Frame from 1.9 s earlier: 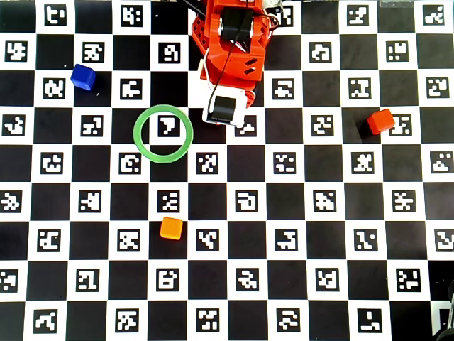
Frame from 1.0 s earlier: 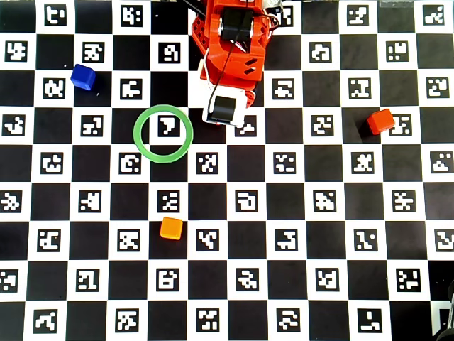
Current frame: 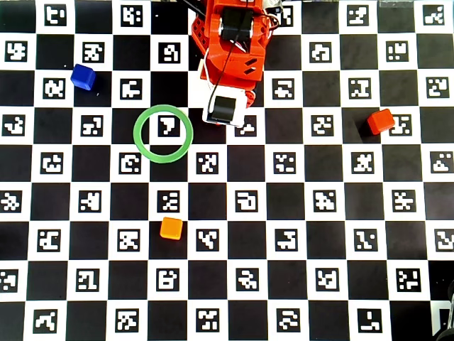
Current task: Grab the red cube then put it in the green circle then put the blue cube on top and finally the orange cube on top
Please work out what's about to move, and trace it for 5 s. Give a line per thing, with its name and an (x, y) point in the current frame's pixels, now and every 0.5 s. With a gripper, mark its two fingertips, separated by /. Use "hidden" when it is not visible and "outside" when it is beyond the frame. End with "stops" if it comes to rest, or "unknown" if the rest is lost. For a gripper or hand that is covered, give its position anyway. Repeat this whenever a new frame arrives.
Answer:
red robot gripper: (249, 104)/(246, 99) (249, 104)/(246, 99) (250, 105)/(248, 100) (264, 109)/(260, 102) (295, 107)/(287, 97) (343, 103)/(330, 87) (378, 109)/(360, 81) (396, 120)/(376, 84) (397, 133)/(378, 94) (397, 147)/(379, 104) (400, 157)/(380, 110)

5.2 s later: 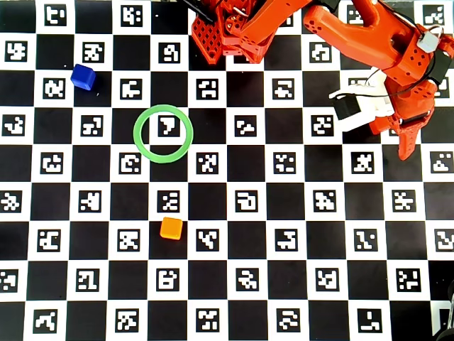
red cube: (381, 121) (381, 121) (381, 121) (379, 123) (358, 132) (304, 151) (244, 162) (182, 145) (165, 132) stops
red robot gripper: (403, 158)/(381, 111) (399, 159)/(379, 112) (393, 146)/(378, 112) (386, 137)/(375, 115) (364, 147)/(355, 124) (307, 165)/(303, 142) (244, 177)/(244, 153) (181, 159)/(182, 135) (165, 147)/(165, 123) stops

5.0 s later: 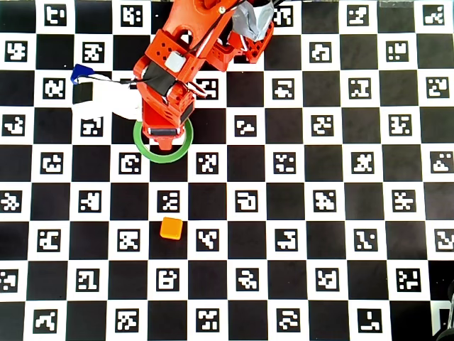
red robot gripper: (165, 149)/(165, 124) (165, 147)/(164, 120) (166, 151)/(164, 120) (166, 155)/(164, 120) (166, 159)/(164, 119) (157, 160)/(158, 115) (143, 157)/(148, 109) (110, 142)/(119, 93) (80, 121)/(92, 73) (76, 103)/(88, 59) (73, 100)/(86, 58)

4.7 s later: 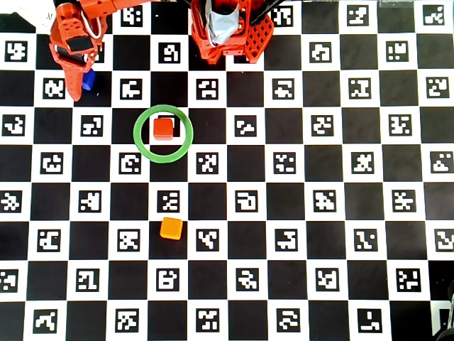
blue cube: (84, 77) (84, 77) (84, 77) (84, 77) (84, 77) (84, 77) (84, 77) (85, 76) (88, 76) (92, 77) (111, 98)
red robot gripper: (77, 100)/(88, 57) (71, 100)/(85, 58) (70, 102)/(84, 60) (73, 105)/(87, 64) (72, 107)/(87, 66) (72, 108)/(87, 67) (76, 103)/(87, 67) (79, 94)/(88, 67) (82, 91)/(91, 66) (85, 94)/(95, 68) (105, 114)/(113, 88)

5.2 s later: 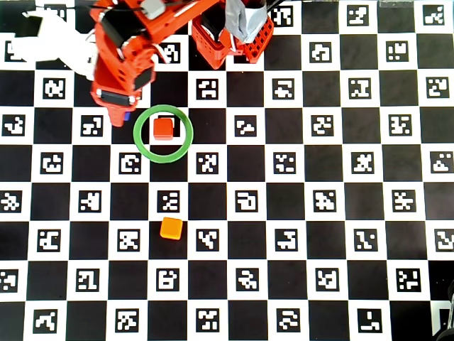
blue cube: (122, 110) (138, 114) (155, 117) (167, 121) (164, 125) (164, 124) (163, 123) (163, 123) (163, 123) (163, 123) hidden
red robot gripper: (117, 126)/(123, 101) (135, 130)/(139, 105) (153, 133)/(155, 108) (166, 137)/(167, 113) (164, 140)/(165, 116) (163, 139)/(165, 115) (161, 139)/(163, 114) (162, 149)/(163, 114) (161, 155)/(162, 111) (160, 161)/(162, 111) (153, 173)/(158, 127)

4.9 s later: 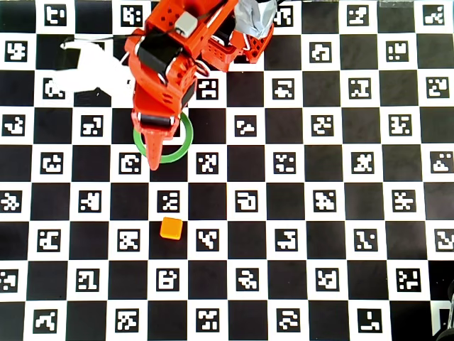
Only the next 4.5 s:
orange cube: (171, 228) (171, 228) (171, 228) (171, 228) hidden hidden hidden hidden hidden (177, 144)
red robot gripper: (154, 169)/(159, 121) (148, 190)/(153, 153) (160, 217)/(165, 190) (166, 242)/(170, 210) (169, 257)/(172, 218) (169, 254)/(172, 219) (169, 250)/(172, 219) (168, 244)/(171, 217) (161, 205)/(164, 180) (179, 161)/(179, 136)

